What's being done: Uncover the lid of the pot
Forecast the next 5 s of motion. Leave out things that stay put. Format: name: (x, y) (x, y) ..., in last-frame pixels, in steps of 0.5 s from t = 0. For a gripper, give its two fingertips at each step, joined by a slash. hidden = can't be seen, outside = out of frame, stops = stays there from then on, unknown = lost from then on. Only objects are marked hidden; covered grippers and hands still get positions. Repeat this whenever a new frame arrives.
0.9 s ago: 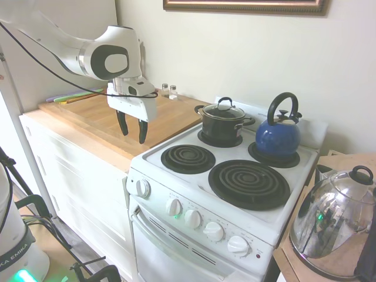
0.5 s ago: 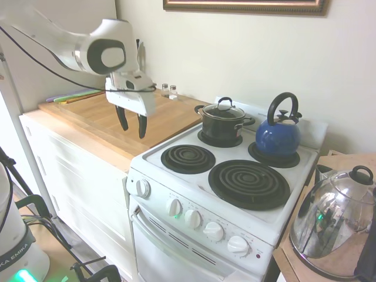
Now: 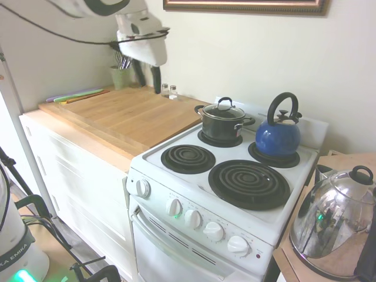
glass pot lid with black handle: (224, 109) (224, 109) (224, 109) (224, 109) (224, 109) (224, 109) (221, 104) (202, 83) (176, 90) (161, 98) (160, 105)
gripper: (159, 93)/(146, 85) (203, 87)/(191, 78) (220, 99)/(211, 91) (225, 106)/(217, 98) (224, 106)/(219, 101) (221, 104)/(221, 103) (223, 97)/(223, 97) (199, 73)/(199, 73) (166, 77)/(166, 77) (161, 90)/(161, 90) (159, 99)/(159, 99)

